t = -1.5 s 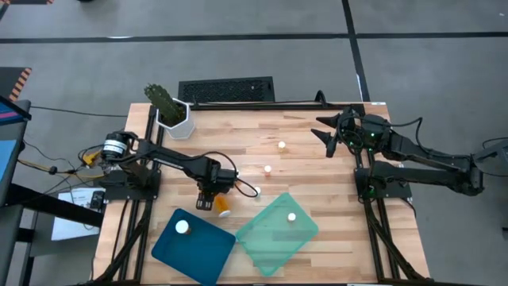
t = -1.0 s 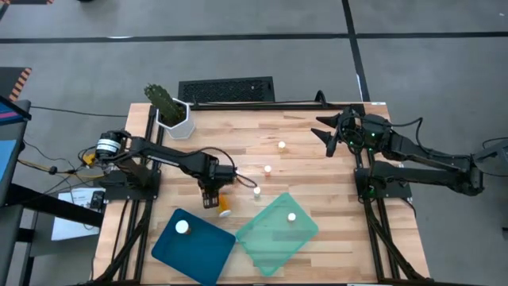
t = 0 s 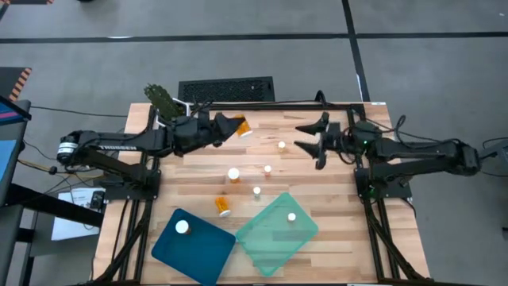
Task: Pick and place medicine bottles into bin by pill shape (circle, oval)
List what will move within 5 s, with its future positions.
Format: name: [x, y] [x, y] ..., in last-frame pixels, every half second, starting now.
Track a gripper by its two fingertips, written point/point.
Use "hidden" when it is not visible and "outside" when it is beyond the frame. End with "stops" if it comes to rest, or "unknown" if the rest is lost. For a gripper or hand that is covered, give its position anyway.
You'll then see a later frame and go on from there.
orange pill bottle with white cap: [242, 126] [249, 125] [256, 124] [260, 123] [260, 124] [260, 125] [260, 124] [261, 123] [264, 124] [269, 129] [265, 136]
robot's left gripper: [243, 122]/[245, 118] [258, 121]/[258, 114] [260, 120]/[260, 114] [260, 121]/[260, 113] [261, 122]/[260, 115] [261, 122]/[261, 115] [261, 122]/[261, 115] [259, 116]/[260, 109] [254, 108]/[256, 102] [245, 101]/[249, 98] [233, 105]/[237, 106]
robot's right gripper: [294, 141]/[296, 128] [274, 138]/[279, 122] [269, 142]/[272, 126] [267, 140]/[270, 121] [261, 136]/[264, 119] [260, 132]/[264, 117] [261, 129]/[264, 119] [262, 129]/[265, 119] [265, 132]/[268, 121] [269, 135]/[272, 123] [265, 146]/[266, 136]

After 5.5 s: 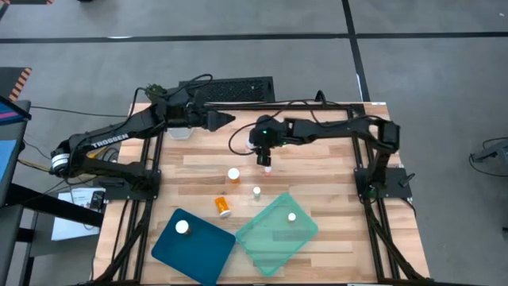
robot's left gripper: [231, 116]/[235, 118] [230, 125]/[234, 128] [230, 129]/[234, 132] [227, 147]/[228, 153] [225, 186]/[220, 197] [227, 197]/[218, 207] [228, 195]/[214, 206] [229, 199]/[214, 209] [231, 198]/[217, 208] [230, 202]/[221, 209] [229, 200]/[224, 208]
robot's right gripper: [250, 150]/[252, 140] [254, 151]/[256, 142] [254, 153]/[256, 142] [252, 148]/[255, 137] [274, 122]/[277, 110] [285, 121]/[288, 108] [291, 124]/[295, 111] stops

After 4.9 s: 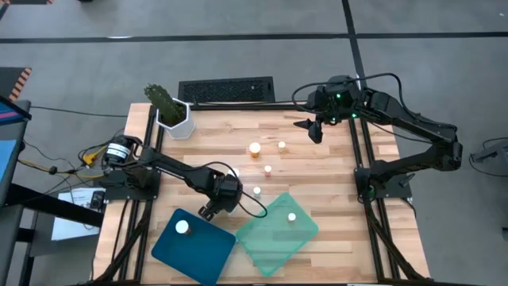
orange pill bottle with white cap: [225, 204] [236, 178] [245, 157] [245, 157] [246, 158] [247, 157] [246, 160] [241, 173] [237, 187] hidden hidden
robot's left gripper: [228, 201]/[222, 208] [235, 178]/[235, 188] [246, 151]/[249, 162] [247, 154]/[249, 165] [247, 153]/[249, 164] [247, 153]/[249, 164] [244, 153]/[247, 166] [225, 155]/[229, 170] [201, 134]/[210, 147] stops
robot's right gripper: [293, 124]/[296, 111] [289, 131]/[291, 117] [269, 158]/[265, 140] [253, 165]/[249, 143] [249, 165]/[245, 144] [247, 163]/[245, 148] [247, 163]/[245, 150] [253, 164]/[251, 152] [238, 194]/[234, 182] [226, 202]/[221, 191] [229, 202]/[224, 191]

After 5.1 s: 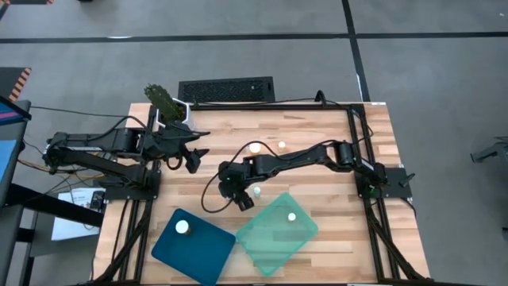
orange pill bottle with white cap: hidden [229, 195] [229, 195] hidden hidden hidden [221, 210] [200, 234] [181, 248] [175, 247] [173, 247]
robot's left gripper: [200, 137]/[209, 150] [199, 139]/[208, 151] [219, 172]/[225, 186] [230, 185]/[234, 200] [231, 187]/[233, 201] [231, 191]/[232, 201] [229, 194]/[232, 205] [196, 233]/[199, 245] [174, 248]/[179, 259] [173, 240]/[179, 250] [172, 236]/[178, 246]
robot's right gripper: [229, 202]/[224, 190] [234, 192]/[227, 174] [299, 150]/[294, 129] [344, 130]/[342, 108] stops

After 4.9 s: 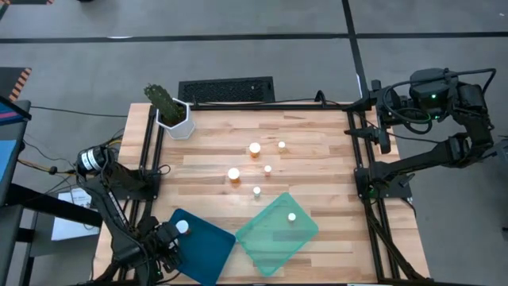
robot's left gripper: [171, 236]/[178, 246] [173, 236]/[179, 246] [173, 237]/[179, 248] [172, 238]/[180, 249] [170, 239]/[180, 253] [183, 223]/[194, 236] [227, 167]/[235, 181] [237, 158]/[241, 172] [237, 165]/[240, 179] [235, 168]/[237, 180] [236, 171]/[239, 181]

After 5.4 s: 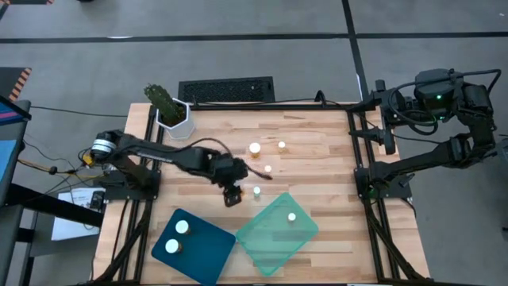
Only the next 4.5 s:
orange pill bottle with white cap: [237, 190] [236, 204] [236, 210] [236, 210] [236, 210] [229, 212] stops
robot's left gripper: [239, 181]/[241, 192] [211, 212]/[216, 225] [227, 181]/[235, 193] [225, 192]/[235, 199] [230, 199]/[241, 206] [232, 201]/[242, 208] [234, 200]/[241, 205] [222, 197]/[235, 206] [219, 212]/[234, 215] [223, 209]/[237, 211]
robot's right gripper: [348, 134]/[346, 112] [348, 135]/[346, 114] [348, 135]/[347, 115] [349, 136]/[348, 116] [349, 137]/[348, 116] [352, 136]/[351, 116] [353, 136]/[351, 116] [353, 136]/[351, 116] [354, 139]/[353, 119] [356, 139]/[354, 118]

